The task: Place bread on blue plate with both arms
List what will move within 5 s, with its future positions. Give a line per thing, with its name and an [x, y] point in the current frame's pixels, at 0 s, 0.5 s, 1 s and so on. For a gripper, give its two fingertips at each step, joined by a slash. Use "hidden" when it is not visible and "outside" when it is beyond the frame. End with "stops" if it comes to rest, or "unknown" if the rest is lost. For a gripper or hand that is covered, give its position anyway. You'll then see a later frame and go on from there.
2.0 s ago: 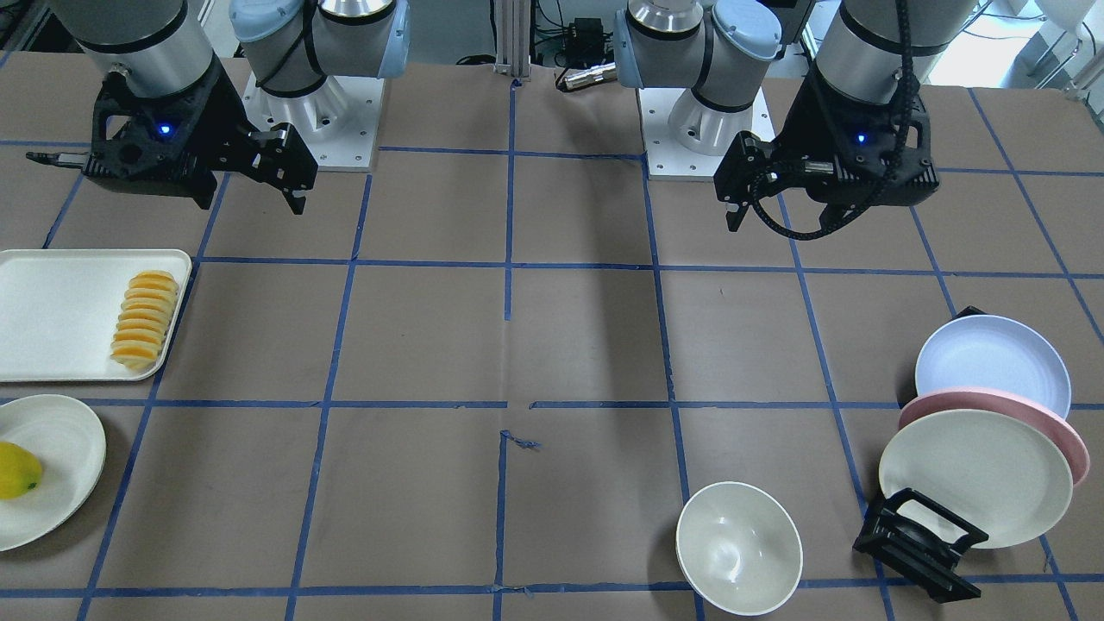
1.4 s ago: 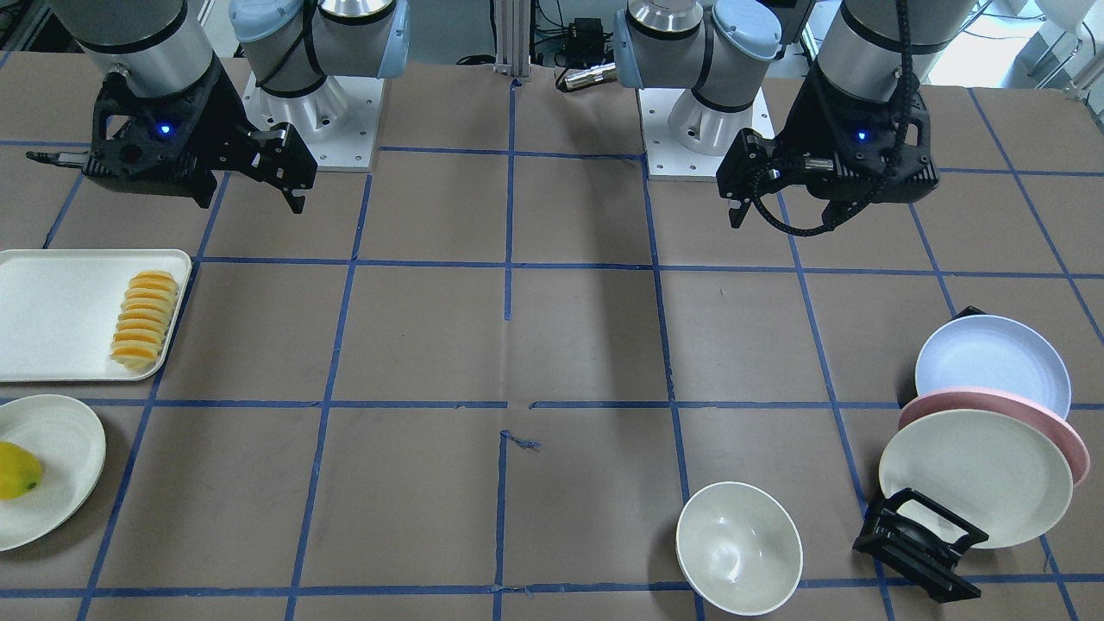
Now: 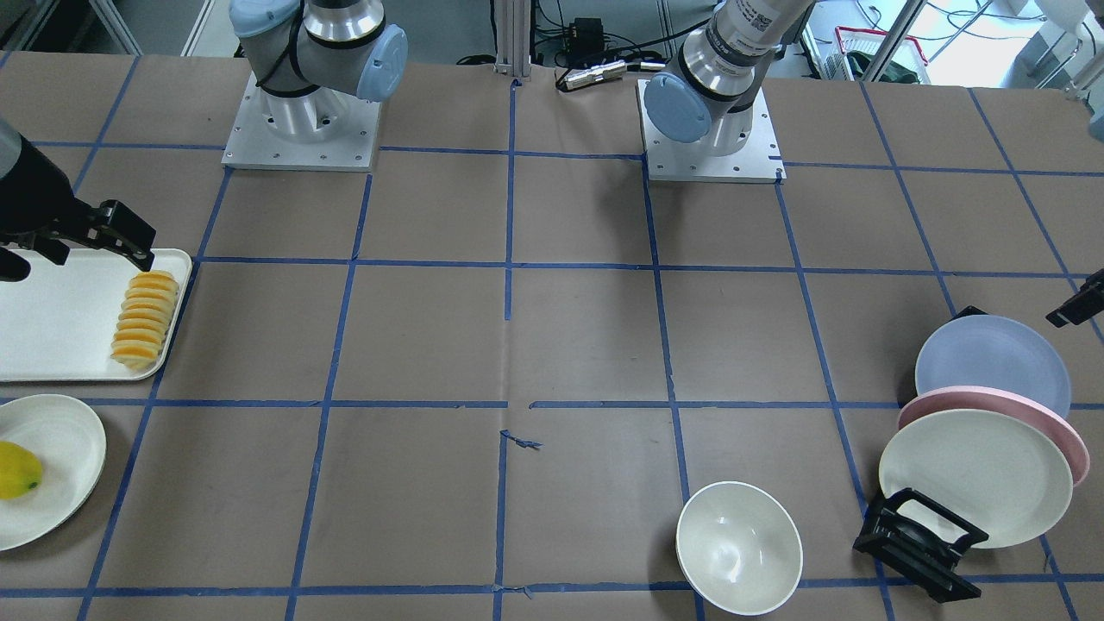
ridged yellow bread: [145, 319] [145, 319] [145, 319] [145, 319] [145, 319] [145, 318] [142, 317] [117, 311] [92, 306] [144, 317] [241, 337]
blue plate: [992, 369] [992, 369] [992, 369] [997, 366] [994, 336] [990, 305] [965, 282] [810, 310] [655, 338] [576, 351] [542, 356]
robot's left gripper: [1091, 286]/[1055, 320] [1071, 316]/[1036, 349] [1054, 322]/[1021, 351] [1033, 332]/[1024, 339] [1037, 334]/[1037, 334] [1049, 305]/[1049, 305] [1035, 231]/[1035, 231] [897, 228]/[897, 228] [713, 306]/[713, 306] [612, 336]/[612, 336] [575, 329]/[575, 329]
robot's right gripper: [151, 264]/[72, 258] [123, 292]/[50, 287] [142, 321]/[74, 318] [162, 330]/[99, 328] [167, 326]/[108, 324] [169, 326]/[113, 323] [156, 323]/[130, 321] [140, 319]/[131, 318] [105, 311]/[98, 311] [76, 319]/[69, 318] [215, 341]/[208, 341]

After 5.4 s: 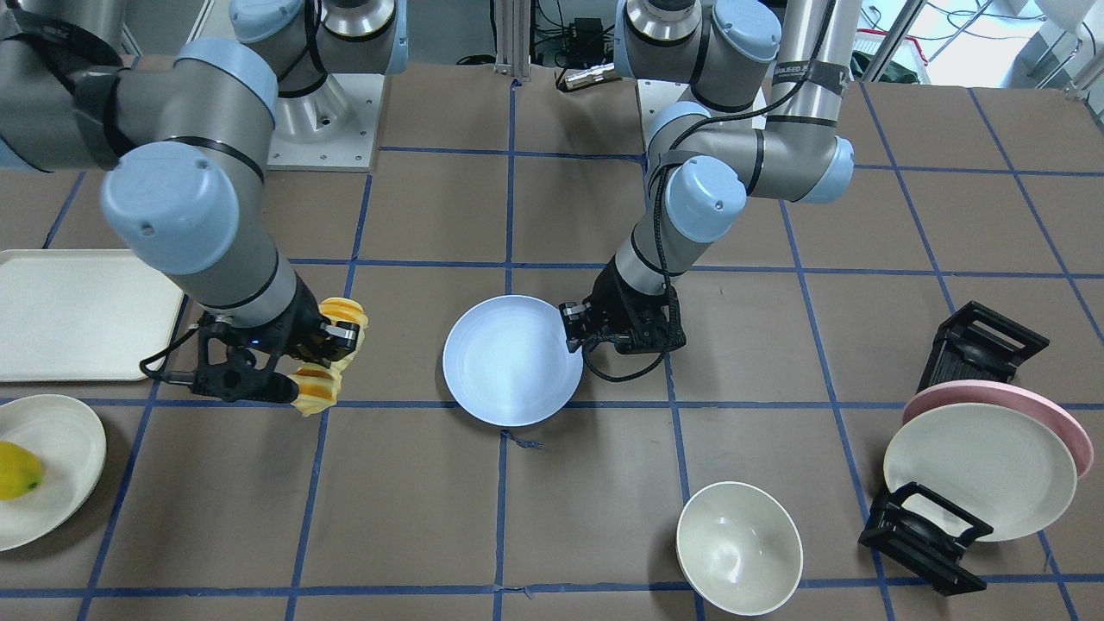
ridged yellow bread: [328, 355] [401, 359] [475, 362] [513, 365] stops
robot's left gripper: [580, 346]/[576, 346] [673, 341]/[612, 343] [770, 267]/[692, 258] [789, 245]/[707, 233] stops
robot's right gripper: [326, 359]/[319, 358] [423, 366]/[416, 366] [498, 366]/[492, 366] [510, 361]/[504, 361] [526, 361]/[492, 359] [525, 354]/[459, 351] [391, 311]/[313, 306] [316, 253]/[231, 247] [310, 247]/[226, 241] [311, 237]/[227, 231] [312, 236]/[227, 230]

